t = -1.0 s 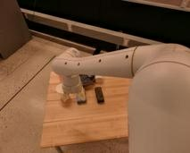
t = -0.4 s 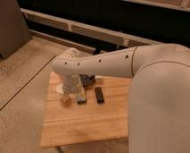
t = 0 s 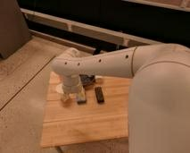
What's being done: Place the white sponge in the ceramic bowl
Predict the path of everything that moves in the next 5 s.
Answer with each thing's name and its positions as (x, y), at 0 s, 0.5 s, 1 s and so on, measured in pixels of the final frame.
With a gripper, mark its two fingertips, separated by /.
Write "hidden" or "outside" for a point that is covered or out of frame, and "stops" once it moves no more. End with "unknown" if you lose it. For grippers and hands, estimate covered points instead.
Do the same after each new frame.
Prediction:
robot's right gripper: (68, 98)/(86, 97) (68, 98)/(86, 97) (68, 98)/(86, 97) (68, 99)/(87, 95) (64, 95)/(82, 89) (65, 86)/(84, 84) (72, 84)/(91, 82) (77, 81)/(94, 81) (78, 86)/(94, 86) (77, 91)/(92, 89) (75, 93)/(89, 91)

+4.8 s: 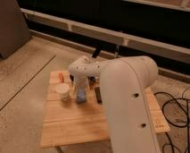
blue-grey sponge: (81, 96) (81, 95) (82, 94) (81, 88) (83, 79) (87, 73) (87, 71) (85, 69) (79, 71) (80, 74) (82, 75)
robot's right gripper: (76, 92)/(90, 90) (76, 96)/(89, 94) (83, 93)/(85, 93) (81, 87)/(82, 87) (87, 74)/(88, 74) (89, 70)/(90, 70) (90, 68)/(91, 68) (87, 66)/(88, 66) (79, 70)/(80, 70) (82, 73)/(84, 73) (78, 73)/(90, 72)

